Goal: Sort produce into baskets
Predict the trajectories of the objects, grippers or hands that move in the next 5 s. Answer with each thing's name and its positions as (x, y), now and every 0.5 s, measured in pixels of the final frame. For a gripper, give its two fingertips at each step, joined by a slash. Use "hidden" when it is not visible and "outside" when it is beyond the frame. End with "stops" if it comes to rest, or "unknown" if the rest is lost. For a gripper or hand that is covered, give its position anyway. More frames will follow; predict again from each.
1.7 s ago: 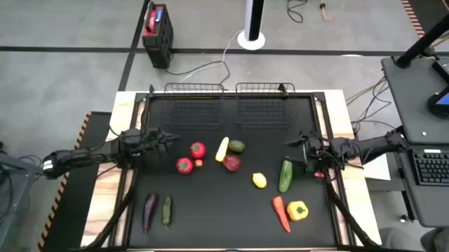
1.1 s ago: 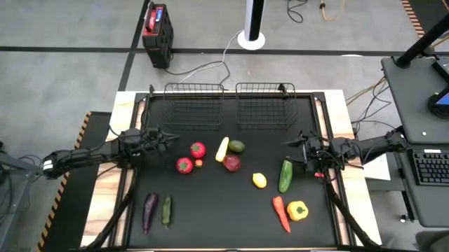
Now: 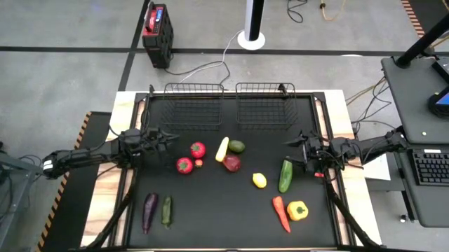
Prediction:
left gripper: (180, 136)/(168, 149) (180, 136)/(168, 149) (178, 132)/(167, 146) (175, 128)/(166, 142) (174, 125)/(165, 139) (179, 133)/(168, 143) (184, 148)/(173, 158) (183, 159)/(174, 175) (185, 159)/(179, 178) stops
right gripper: (283, 143)/(285, 158) (283, 143)/(285, 158) (285, 142)/(287, 156) (289, 139)/(289, 154) (291, 137)/(291, 152) (292, 135)/(292, 150) (292, 134)/(291, 149) (289, 131)/(288, 145) (281, 132)/(278, 148) (276, 135)/(274, 151) (274, 135)/(272, 151)

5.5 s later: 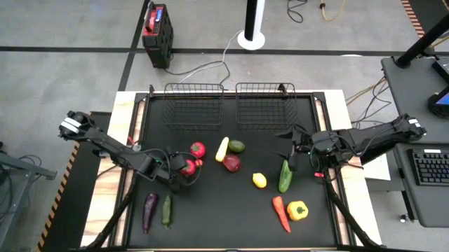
red tomato: (187, 167) (189, 166) (190, 159) (192, 126) (193, 103) (195, 104) stops
left gripper: (189, 160)/(184, 176) (191, 159)/(187, 174) (191, 152)/(187, 166) (193, 119)/(190, 133) (193, 97)/(192, 111) (195, 97)/(195, 111) (195, 97)/(196, 111) (195, 98)/(195, 112) (194, 98)/(195, 112) (195, 99)/(197, 113) (196, 98)/(198, 114)

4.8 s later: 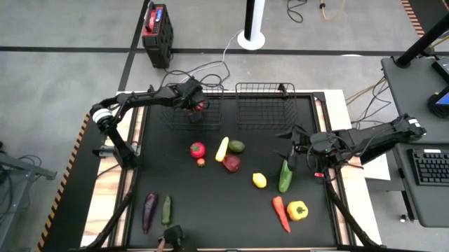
yellow lemon: (260, 180) (260, 180) (260, 180) (260, 180) (260, 180) (260, 180) (260, 180) (260, 180) (260, 180) (256, 177) (231, 154)
left gripper: (196, 99)/(198, 113) (196, 97)/(199, 116) (195, 96)/(198, 117) (195, 99)/(193, 122) (199, 132)/(196, 153) (200, 135)/(196, 156) (200, 139)/(197, 158) (197, 140)/(193, 160) (191, 143)/(187, 164) (187, 147)/(182, 169) (184, 146)/(178, 169)
right gripper: (274, 135)/(272, 150) (274, 135)/(272, 150) (276, 134)/(273, 149) (277, 129)/(271, 144) (268, 138)/(269, 156) (260, 150)/(261, 169) (251, 163)/(253, 182) (252, 170)/(256, 188) (257, 173)/(261, 187) (254, 171)/(257, 183) (231, 147)/(231, 161)

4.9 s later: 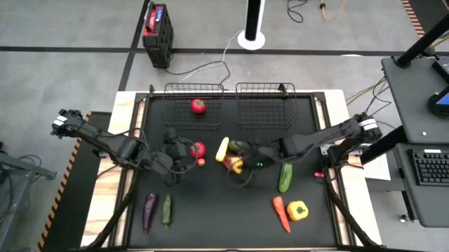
yellow lemon: (236, 165) (208, 114) (202, 106) (196, 98) (199, 100) (200, 102) (203, 106) (206, 110) (208, 112) (208, 114) (206, 115)
left gripper: (187, 147)/(181, 169) (173, 143)/(168, 166) (171, 141)/(167, 163) (169, 139)/(166, 161) (169, 139)/(166, 161) (169, 138)/(167, 160) (168, 137)/(169, 157) stops
right gripper: (236, 157)/(236, 171) (211, 108)/(210, 121) (205, 100)/(203, 113) (199, 92)/(196, 104) (201, 94)/(198, 106) (201, 97)/(199, 109) (204, 100)/(202, 112) (208, 104)/(206, 115) (209, 106)/(208, 118) (210, 107)/(209, 120) (209, 105)/(209, 122)

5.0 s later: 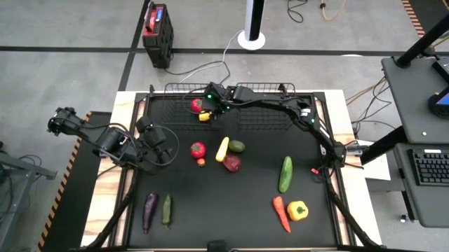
purple eggplant: (149, 212) (149, 212) (149, 212) (149, 212) (149, 212) (149, 212) (148, 212) (148, 212) hidden (173, 176) (180, 173)
left gripper: (168, 137)/(170, 157) (169, 155)/(161, 172) (169, 172)/(153, 188) (164, 193)/(143, 202) (161, 202)/(140, 207) (159, 205)/(141, 208) (156, 207)/(142, 208) (157, 204)/(144, 205) (162, 193)/(150, 196) (170, 176)/(163, 185) (179, 168)/(176, 179)
right gripper: (209, 105)/(209, 122) (214, 106)/(215, 125) (220, 108)/(221, 128) (228, 125)/(229, 145) (229, 133)/(231, 152) (229, 134)/(231, 153) (229, 134)/(231, 153) (229, 134)/(231, 154) (229, 135)/(232, 155) (225, 140)/(229, 159) (227, 144)/(229, 161)

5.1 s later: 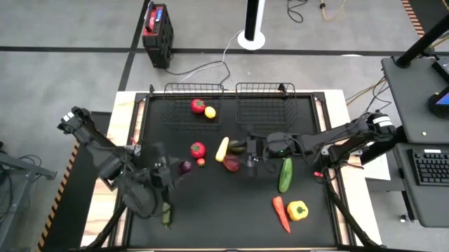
purple eggplant: (182, 172) (199, 167) (208, 163) (212, 161) (215, 160) (228, 131) (241, 102) (248, 100) (255, 98) (262, 99) (265, 101)
left gripper: (180, 167)/(178, 178) (204, 158)/(204, 172) (212, 155)/(212, 168) (215, 153)/(216, 167) (215, 152)/(218, 167) (205, 143)/(207, 160) (194, 134)/(196, 154) (194, 134)/(197, 152) stops
right gripper: (228, 145)/(229, 162) (226, 150)/(226, 165) (220, 155)/(222, 169) (217, 156)/(219, 168) (214, 156)/(216, 166) (226, 126)/(227, 137) (238, 97)/(238, 109) (245, 95)/(245, 107) (253, 94)/(253, 105) (261, 94)/(261, 105) (264, 96)/(264, 107)

